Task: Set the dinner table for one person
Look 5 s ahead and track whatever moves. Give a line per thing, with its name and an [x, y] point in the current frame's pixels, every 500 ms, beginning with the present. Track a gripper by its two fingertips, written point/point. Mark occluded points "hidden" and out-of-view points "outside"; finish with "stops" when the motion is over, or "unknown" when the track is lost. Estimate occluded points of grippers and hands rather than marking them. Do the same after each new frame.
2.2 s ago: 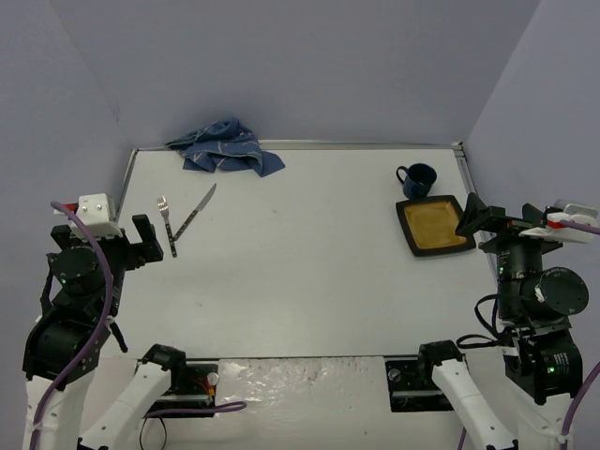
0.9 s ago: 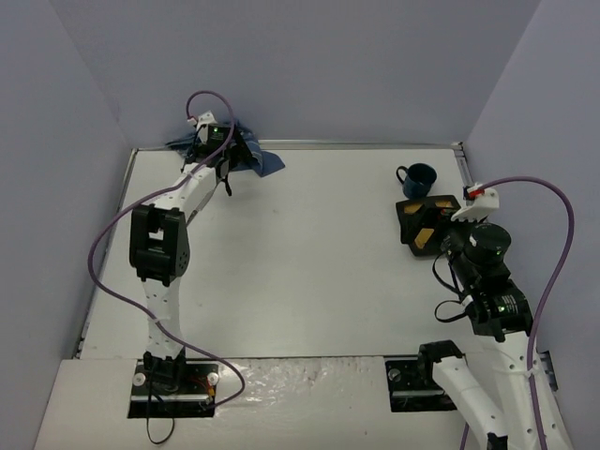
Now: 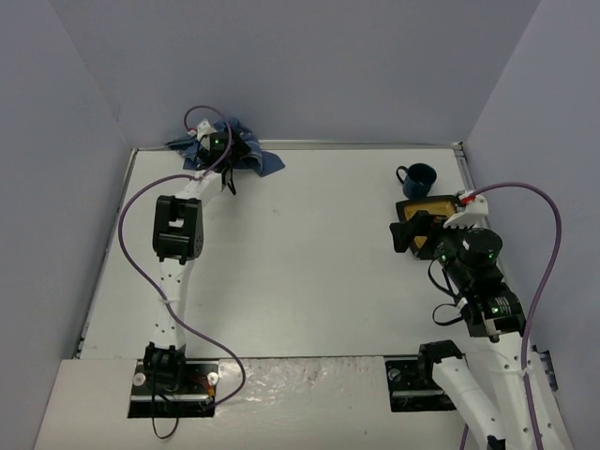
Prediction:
blue cloth placemat with fish print: [225, 150] [225, 150] [225, 150] [225, 150] [225, 150] [226, 149] [231, 135] [259, 184] [285, 254] [289, 270] [288, 271]
left gripper: [247, 152]/[232, 133] [246, 149]/[228, 131] [244, 147]/[224, 130] [243, 146]/[225, 132] [240, 148]/[230, 140] [238, 150]/[234, 145] [240, 93]/[240, 89] [244, 130]/[244, 125] [234, 247]/[234, 243] [231, 293]/[231, 289] [231, 311]/[231, 307]
right gripper: [392, 225]/[423, 212] [388, 225]/[418, 209] [386, 225]/[415, 207] [387, 225]/[416, 208] [387, 226]/[417, 209] [388, 226]/[419, 211] [390, 219]/[423, 207] [372, 227]/[403, 205] [356, 234]/[375, 230] [358, 235]/[368, 237] [363, 228]/[367, 228]

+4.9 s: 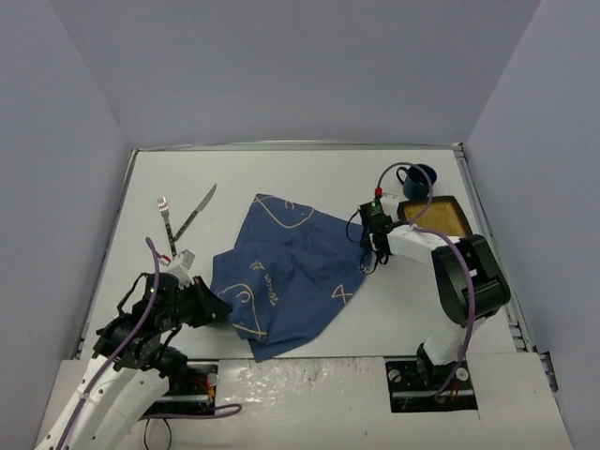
blue cloth placemat with fish print: [288, 273] [287, 262] [286, 258] [286, 259] [299, 257] [329, 254] [332, 255] [332, 255] [332, 255] [311, 255] [294, 255]
left gripper: [231, 311]/[231, 307] [243, 286]/[234, 285] [257, 249]/[237, 251] [250, 242]/[234, 243] [264, 254]/[259, 253] [296, 229]/[287, 229] [289, 164]/[276, 164] [289, 164]/[281, 164] [284, 166]/[280, 165] [249, 180]/[245, 180] [233, 181]/[229, 181]
right gripper: [364, 236]/[367, 236] [359, 191]/[368, 192] [350, 183]/[365, 185] [334, 245]/[347, 247] [352, 256]/[356, 257] [379, 225]/[387, 228] [368, 226]/[381, 231] [367, 236]/[380, 242] [369, 242]/[382, 248] [366, 241]/[379, 246] [361, 231]/[374, 236]

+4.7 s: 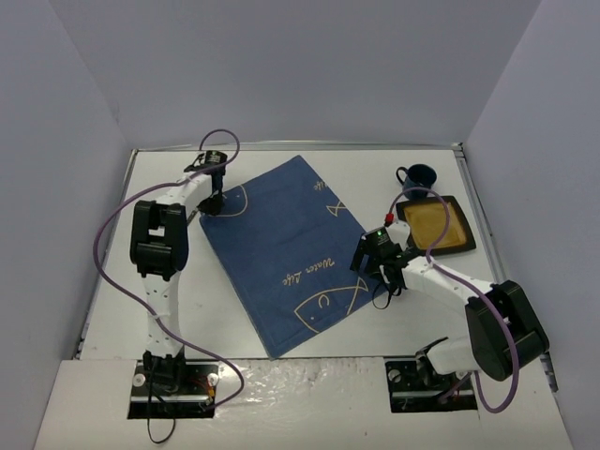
blue cloth placemat with fish print: [294, 256] [294, 254] [294, 254] [306, 253] [308, 249] stops
left gripper: [220, 193]/[217, 192] [242, 173]/[237, 173] [252, 172]/[241, 172] [254, 178]/[242, 178] [243, 181]/[230, 181] [262, 154]/[247, 155] [281, 163]/[267, 163] [284, 166]/[270, 166] [281, 162]/[267, 162] [268, 143]/[253, 143] [256, 180]/[241, 180]
right gripper: [363, 237]/[376, 242] [361, 229]/[373, 234] [365, 240]/[372, 242] [385, 246]/[389, 246] [387, 231]/[395, 233] [359, 214]/[374, 217] [302, 270]/[337, 255] [282, 297]/[323, 278] [284, 311]/[327, 290] [338, 243]/[388, 245] [374, 210]/[394, 216]

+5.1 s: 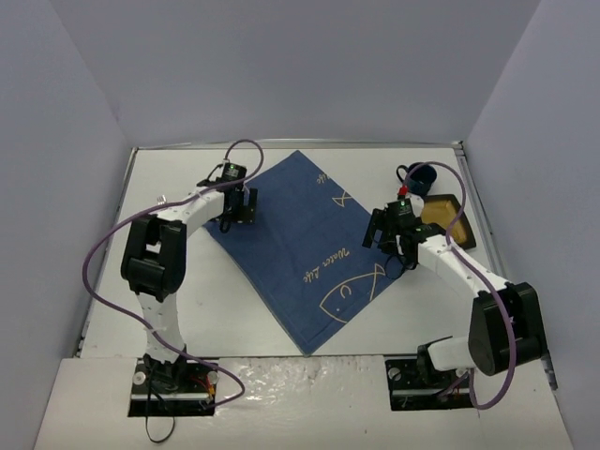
square yellow plate with dark rim: [435, 225] [435, 225] [435, 225] [435, 225] [435, 225] [435, 225] [435, 225] [434, 224] [437, 232] [428, 232] [360, 223]
left gripper: [254, 189]/[240, 189] [237, 191]/[223, 192] [231, 191]/[218, 193] [215, 147]/[196, 151] [212, 189]/[192, 192] [209, 193]/[189, 196] stops
right gripper: [376, 210]/[390, 215] [364, 212]/[377, 216] [363, 200]/[376, 204] [391, 200]/[410, 174] [416, 237]/[440, 212] [437, 240]/[446, 254] [434, 236]/[441, 256] [437, 244]/[439, 250] [445, 249]/[446, 253] [441, 247]/[442, 252] [384, 231]/[386, 235]

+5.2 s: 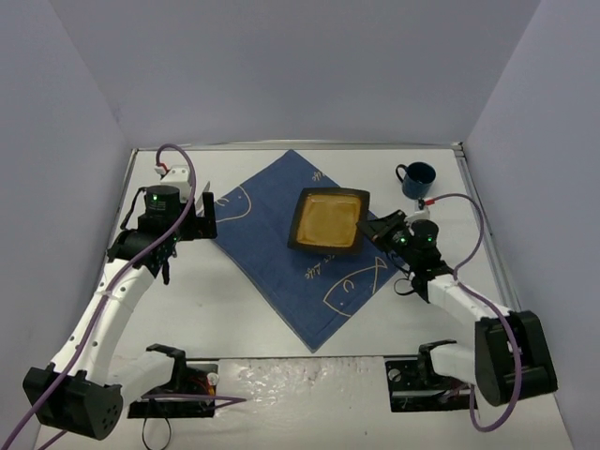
square yellow plate with dark rim: [329, 220] [311, 230] [313, 230] [315, 231] [316, 233] [317, 233] [313, 226] [307, 218] [306, 223] [309, 227] [309, 229]
left gripper: [208, 193]/[188, 196] [208, 193]/[188, 196] [223, 191]/[204, 194] [261, 184]/[245, 188] [278, 191]/[265, 193] [286, 202]/[279, 203] [280, 212]/[277, 214] [274, 220]/[271, 222] [273, 225]/[270, 228] [275, 228]/[271, 231] [276, 232]/[272, 234]
right gripper: [358, 223]/[360, 228] [339, 222]/[341, 228] [344, 221]/[346, 227] [346, 226]/[347, 230] [346, 228]/[347, 233] [346, 228]/[347, 233] [342, 217]/[344, 223] [334, 202]/[337, 208] [330, 203]/[335, 209] [331, 205]/[336, 211] [338, 212]/[345, 217]

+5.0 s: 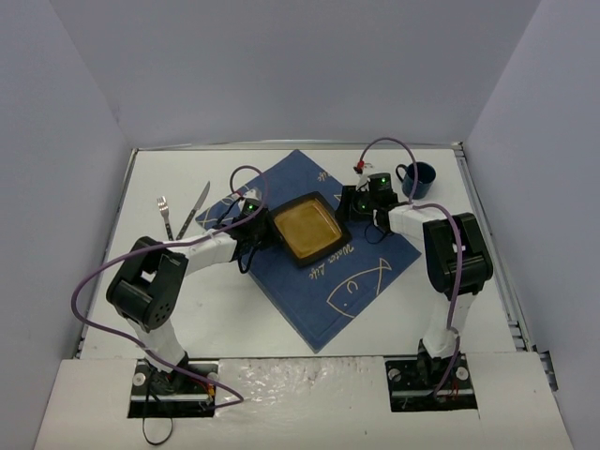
dark blue mug: [417, 181] [417, 181] [417, 181] [417, 181] [417, 181] [417, 181] [416, 181] [418, 184] [422, 190] [405, 196] [385, 210]
left gripper: [276, 232]/[272, 234] [277, 236]/[272, 240] [275, 235]/[266, 240] [265, 207]/[251, 214] [189, 171]/[170, 176] [203, 200]/[185, 203] stops
right gripper: [338, 212]/[345, 217] [341, 216]/[350, 220] [343, 216]/[352, 220] [357, 202]/[371, 206] [398, 188]/[414, 194] [411, 171]/[424, 178] [418, 174]/[425, 178] [426, 178]/[430, 181] [436, 184]/[439, 187] [419, 188]/[422, 191] [396, 197]/[399, 201]

